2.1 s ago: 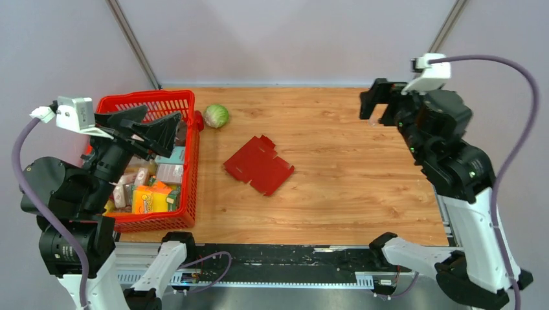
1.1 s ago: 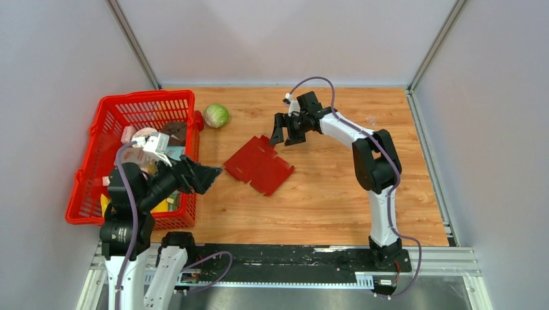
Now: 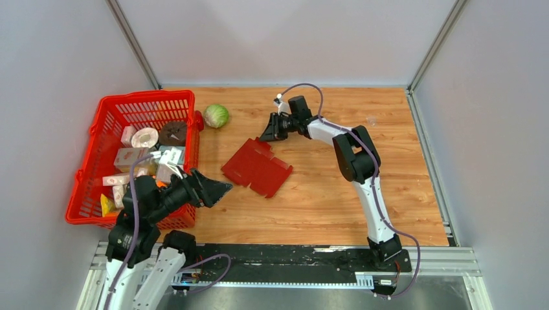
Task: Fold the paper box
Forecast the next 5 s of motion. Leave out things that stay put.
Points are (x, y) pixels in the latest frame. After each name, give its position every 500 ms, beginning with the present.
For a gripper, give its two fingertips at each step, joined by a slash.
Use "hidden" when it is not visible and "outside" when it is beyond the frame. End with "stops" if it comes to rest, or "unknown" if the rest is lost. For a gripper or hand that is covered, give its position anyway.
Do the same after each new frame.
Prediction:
red paper box: (256, 168) (262, 161) (283, 145) (286, 130) (283, 130) (277, 137) (267, 161) (266, 190) (268, 202) (268, 195) (269, 182)
robot's left gripper: (218, 181)/(232, 183) (246, 177)/(265, 177) (245, 148)/(264, 143) (253, 148)/(268, 142) (251, 137)/(264, 133) (251, 139)/(255, 138) (244, 157)/(244, 157) (243, 187)/(243, 187) (245, 193)/(245, 193) (239, 182)/(243, 186) (222, 145)/(235, 149)
robot's right gripper: (262, 139)/(264, 139) (269, 140)/(269, 140) (298, 115)/(298, 115) (307, 99)/(307, 99) (310, 90)/(310, 90) (308, 101)/(308, 101) (299, 116)/(311, 110) (275, 162)/(273, 145) (269, 178)/(265, 167) (264, 173)/(264, 173) (268, 154)/(268, 154)

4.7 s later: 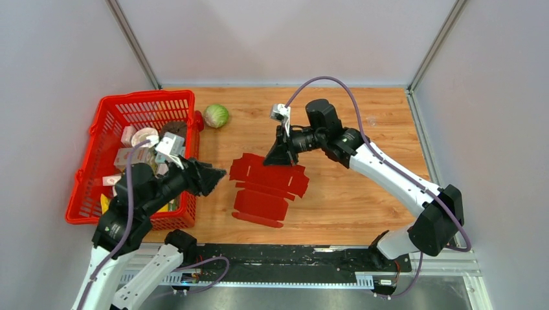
red paper box: (267, 188) (271, 176) (271, 177) (272, 179) (272, 173) (272, 167) (271, 169) (274, 171) (279, 174) stops
robot's left gripper: (214, 165)/(226, 170) (239, 142)/(254, 146) (251, 131)/(264, 134) (265, 137)/(277, 140) (271, 146)/(282, 148) (232, 155)/(235, 156) (239, 156)/(239, 156) (250, 154)/(250, 154) (258, 161)/(258, 161) stops
robot's right gripper: (264, 162)/(264, 162) (270, 152)/(270, 152) (269, 151)/(269, 151) (272, 150)/(272, 150) (276, 144)/(276, 144) (279, 141)/(279, 141) stops

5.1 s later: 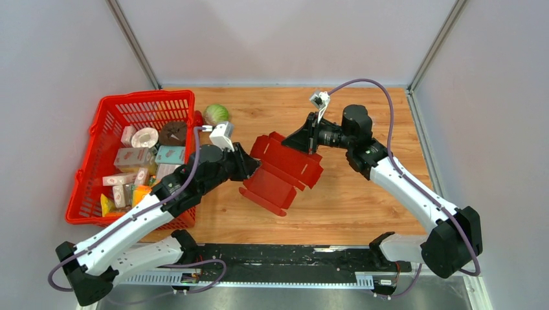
red paper box: (280, 173) (280, 173) (281, 172) (281, 173) (281, 181) (281, 183) (281, 184) (274, 183) (269, 183) (271, 190) (270, 189)
robot's left gripper: (257, 162)/(260, 162) (246, 163)/(256, 164) (258, 165)/(265, 166) (262, 167)/(270, 168) (246, 161)/(257, 164) (256, 147)/(265, 151) (261, 150)/(267, 152) (265, 152)/(265, 152) (258, 155)/(258, 155) (252, 163)/(252, 163) (251, 162)/(251, 162)
robot's right gripper: (282, 141)/(282, 141) (282, 142)/(282, 142) (281, 141)/(281, 141) (280, 143)/(280, 143) (276, 151)/(276, 151) (275, 155)/(275, 155) (275, 156)/(275, 156) (274, 157)/(274, 157) (271, 147)/(287, 137) (290, 152)/(306, 162) (280, 143)/(292, 157)

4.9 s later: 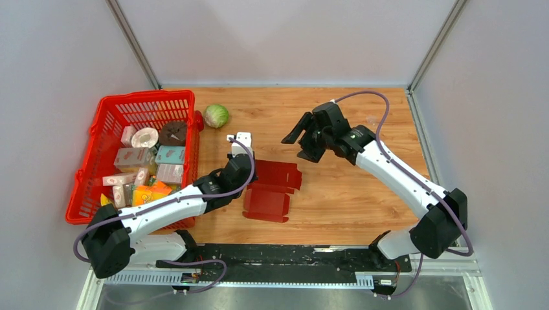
red paper box: (270, 189) (269, 188) (269, 188) (269, 188) (269, 188) (273, 186) (278, 178) (276, 170) (274, 167) stops
robot's left gripper: (252, 161)/(252, 161) (250, 161)/(250, 161) (250, 161)/(250, 161) (249, 162)/(249, 162) (249, 162)/(249, 162) (248, 163)/(248, 163) (243, 165)/(254, 165) (246, 175)/(254, 176) (241, 176)/(249, 176) (240, 179)/(247, 179) (247, 177)/(253, 177)
robot's right gripper: (284, 141)/(298, 154) (272, 154)/(282, 168) (270, 156)/(276, 169) (270, 159)/(273, 165) (269, 158)/(271, 164) (270, 160)/(270, 160) (271, 160)/(271, 160) (266, 150)/(266, 150) (269, 156)/(269, 156) (266, 152)/(266, 152) (265, 152)/(265, 152)

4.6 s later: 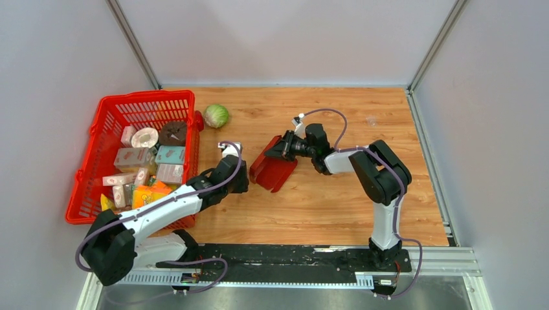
robot's left gripper: (242, 181)/(247, 181) (249, 175)/(255, 175) (250, 172)/(257, 172) (245, 176)/(252, 175) (247, 173)/(254, 172) (251, 164)/(258, 164) (251, 164)/(259, 163) (257, 170)/(259, 170) (268, 177)/(268, 177) (264, 185)/(264, 185) (254, 177)/(263, 177)

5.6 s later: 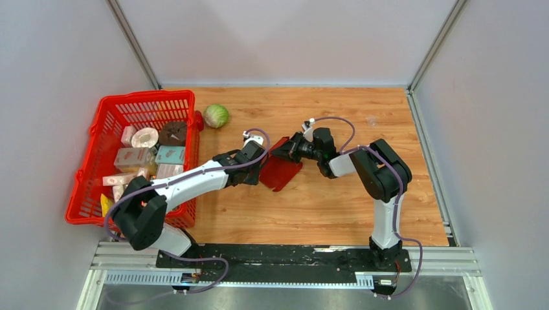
red paper box: (280, 164) (281, 164) (280, 165) (279, 166) (276, 169) (275, 167) (282, 172) (286, 183) stops
robot's left gripper: (246, 176)/(253, 178) (253, 170)/(259, 171) (255, 164)/(259, 165) (254, 163)/(258, 163) (251, 161)/(252, 161) (248, 161)/(248, 161) (262, 161)/(262, 161) (270, 167)/(270, 167) (266, 169)/(266, 169) stops
robot's right gripper: (271, 152)/(271, 152) (272, 150)/(272, 150) (271, 150)/(271, 150) (271, 151)/(271, 151) (271, 154)/(271, 154) (273, 163)/(273, 163) (282, 135)/(292, 137) (300, 164)/(319, 163) (314, 166)/(319, 167) (301, 165)/(306, 166) (294, 163)/(301, 165)

